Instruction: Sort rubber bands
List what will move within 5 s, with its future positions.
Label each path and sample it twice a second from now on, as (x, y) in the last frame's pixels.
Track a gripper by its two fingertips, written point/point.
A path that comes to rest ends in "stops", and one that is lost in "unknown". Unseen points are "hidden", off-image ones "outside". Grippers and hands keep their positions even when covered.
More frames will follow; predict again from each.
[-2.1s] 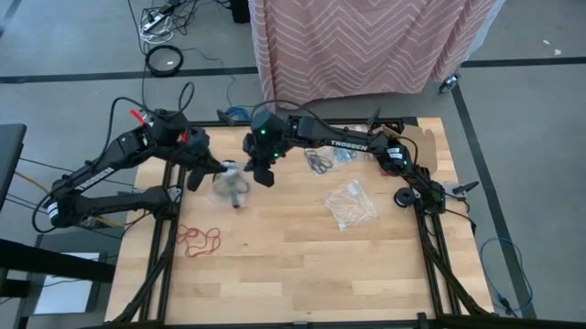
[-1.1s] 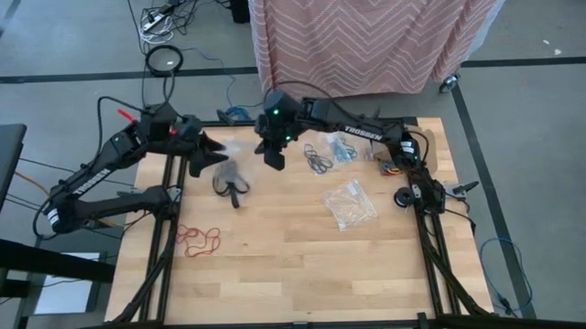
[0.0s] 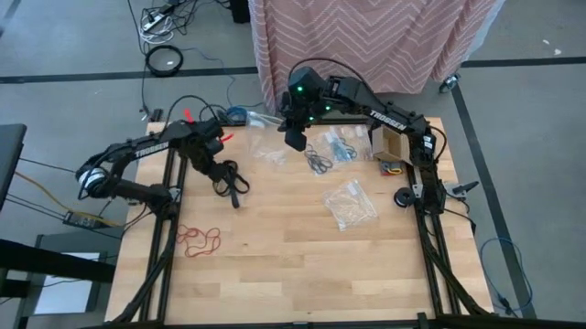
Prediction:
clear plastic zip bag: (268, 140) (285, 134) (296, 132) (298, 136) (300, 139) (300, 138) (297, 132) (292, 125) stops
black rubber band: (233, 188) (241, 189) (254, 192) (274, 197) (293, 202) (301, 204) stops
black rubber band: (235, 180) (243, 181) (249, 184) (255, 188) (260, 192) (262, 194) (268, 196) (275, 197) stops
black rubber band: (230, 177) (238, 177) (246, 177) (255, 178) (264, 178) (267, 178) (272, 183) (278, 189) stops
black rubber band: (224, 179) (232, 179) (236, 178) (236, 178) (236, 178) (236, 178) (262, 179) (287, 180) stops
robot's left gripper: (210, 174)/(210, 174) (219, 183)/(219, 183) (273, 192)/(273, 192) (279, 190)/(279, 190) (238, 177)/(238, 177) (226, 179)/(226, 179) (266, 185)/(266, 185) (297, 192)/(297, 192) (243, 201)/(243, 201) (224, 238)/(229, 244) (206, 242)/(216, 253)
robot's right gripper: (280, 129)/(280, 129) (296, 122)/(296, 122) (309, 125)/(309, 125) (311, 130)/(311, 130) (314, 132)/(314, 132) (313, 128)/(313, 128) (312, 124)/(312, 124) (311, 120)/(311, 120) (310, 118)/(310, 118) stops

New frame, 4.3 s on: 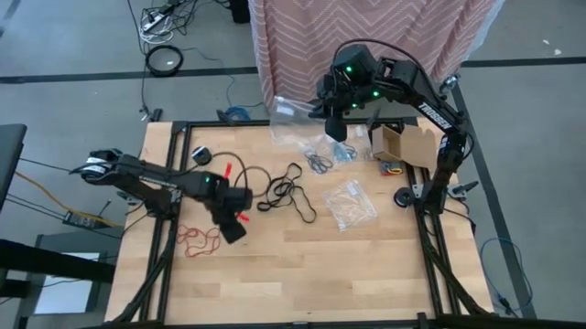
clear plastic zip bag: (296, 124) (295, 123) (294, 122) (291, 118) (290, 117) (289, 114) stops
red rubber band: (203, 247) (203, 247) (203, 247) (214, 242) (277, 207) (253, 282) (252, 285) (251, 288) stops
red rubber band: (202, 238) (202, 238) (202, 238) (211, 238) (276, 204) (253, 269) (251, 268) stops
red rubber band: (188, 234) (188, 234) (188, 234) (188, 234) (188, 234) (188, 234) (188, 234) (188, 234) (188, 234) (240, 258) (250, 274)
robot's left gripper: (230, 230)/(231, 232) (216, 238)/(225, 248) (205, 244)/(212, 251) (239, 236)/(240, 236) (277, 200)/(277, 200) (249, 253)/(249, 254) (225, 246)/(228, 249) (194, 231)/(196, 238) (192, 233)/(196, 241) (243, 261)/(243, 261) (249, 272)/(249, 272)
robot's right gripper: (311, 116)/(311, 116) (311, 114)/(311, 114) (311, 114)/(311, 114) (307, 109)/(307, 109) stops

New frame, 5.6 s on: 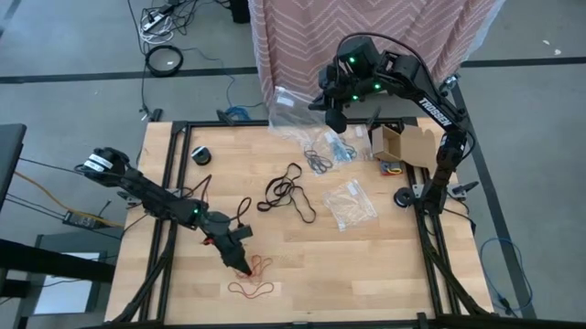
clear plastic zip bag: (294, 116) (294, 125) (292, 132) (284, 133) (278, 150) (274, 153) (269, 151) stops
robot's left gripper: (251, 272)/(252, 275) (268, 241)/(268, 241) (264, 168)/(264, 168) (248, 120)/(249, 121) (248, 124)/(248, 131) (251, 128)/(250, 135) (253, 122)/(251, 130) (248, 125)/(247, 131) (251, 126)/(248, 132) (252, 126)/(248, 132) (248, 123)/(244, 128)
robot's right gripper: (311, 108)/(311, 108) (310, 115)/(310, 115) (309, 120)/(309, 120) (298, 126)/(298, 126) (291, 140)/(291, 140) (283, 142)/(283, 142) stops

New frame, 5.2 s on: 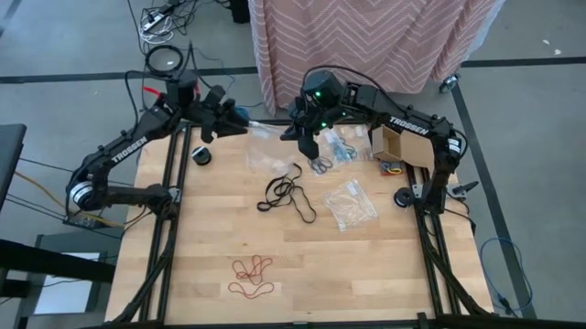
clear plastic zip bag: (271, 148) (270, 148) (270, 148) (271, 150) (273, 152) (270, 151) (264, 152) (263, 159) stops
robot's left gripper: (252, 125)/(247, 131) (255, 124)/(252, 129) (257, 128)/(256, 131) (257, 129)/(257, 130) (257, 133)/(257, 133) (258, 136)/(258, 136) (259, 136)/(259, 136) (275, 150)/(275, 150) (271, 158)/(271, 158) stops
robot's right gripper: (282, 138)/(282, 138) (282, 138)/(282, 138) (282, 137)/(282, 137) (281, 138)/(281, 138) (280, 140)/(280, 137) (281, 139)/(281, 139) (272, 152)/(272, 148) (267, 159)/(268, 150) (266, 162)/(265, 154) (265, 162)/(265, 154) (273, 162)/(273, 155)

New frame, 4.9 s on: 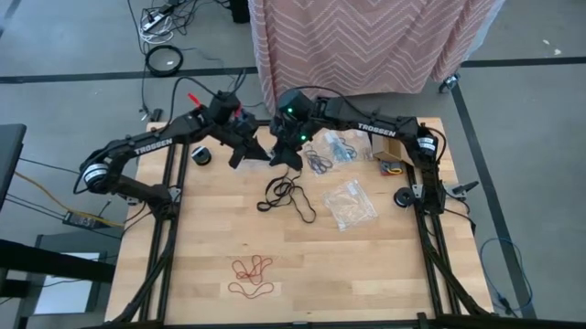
clear plastic zip bag: (258, 159) (254, 167) (245, 177) (238, 179) (238, 180) (241, 181) (248, 176) (255, 171) (260, 168) (264, 167) (268, 165)
black rubber band: (279, 191) (279, 191) (279, 191) (279, 191) (279, 191) (280, 190) (291, 183) (301, 177) (303, 167) (300, 155) (298, 143)
black rubber band: (287, 180) (287, 180) (287, 180) (287, 180) (287, 180) (288, 180) (300, 179) (312, 178) (316, 179) (315, 182) (315, 185)
robot's left gripper: (270, 158)/(270, 158) (261, 162)/(261, 162) (243, 164)/(243, 164) (233, 164)/(233, 164) (233, 164)/(233, 164) (239, 166)/(239, 166) (245, 157)/(245, 157) (245, 155)/(245, 155) (245, 154)/(245, 154) (246, 155)/(246, 155) (257, 152)/(257, 152)
robot's right gripper: (271, 163)/(271, 156) (275, 163)/(274, 156) (286, 168)/(286, 161) (286, 178)/(288, 172) (288, 181)/(290, 175) (292, 181)/(295, 176) (292, 170)/(292, 169) (314, 157)/(314, 157) (310, 169)/(310, 168) (302, 152)/(302, 152) (299, 122)/(299, 122)

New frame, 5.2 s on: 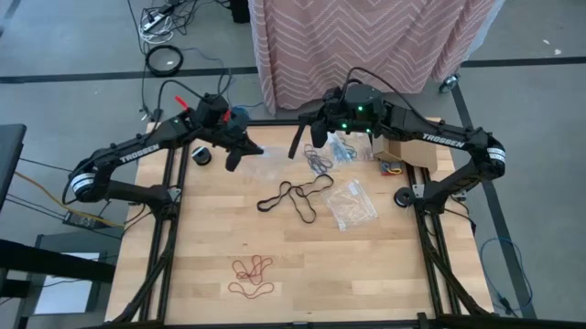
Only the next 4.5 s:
clear plastic zip bag: (269, 164) (278, 163) (279, 162) (280, 160) (282, 158) (280, 162) (280, 161) (286, 153) (292, 150) (294, 149)
black rubber band: (297, 139) (298, 132) (297, 132) (301, 136) (302, 143) (292, 143) (298, 140) (299, 125) (298, 116) (298, 114)
robot's left gripper: (262, 153)/(262, 153) (273, 150)/(273, 150) (272, 150)/(272, 150) (274, 146)/(274, 146) (276, 142)/(276, 142) (273, 150)/(273, 150) (273, 152)/(273, 152) (276, 140)/(276, 140) (282, 138)/(282, 138) (282, 138)/(282, 138)
robot's right gripper: (299, 117)/(299, 117) (297, 118)/(297, 118) (296, 113)/(296, 113) (295, 119)/(295, 119) (299, 137)/(299, 137) (294, 125)/(294, 125) (295, 122)/(295, 122) (299, 107)/(299, 107) (297, 96)/(297, 96) (297, 96)/(297, 96)

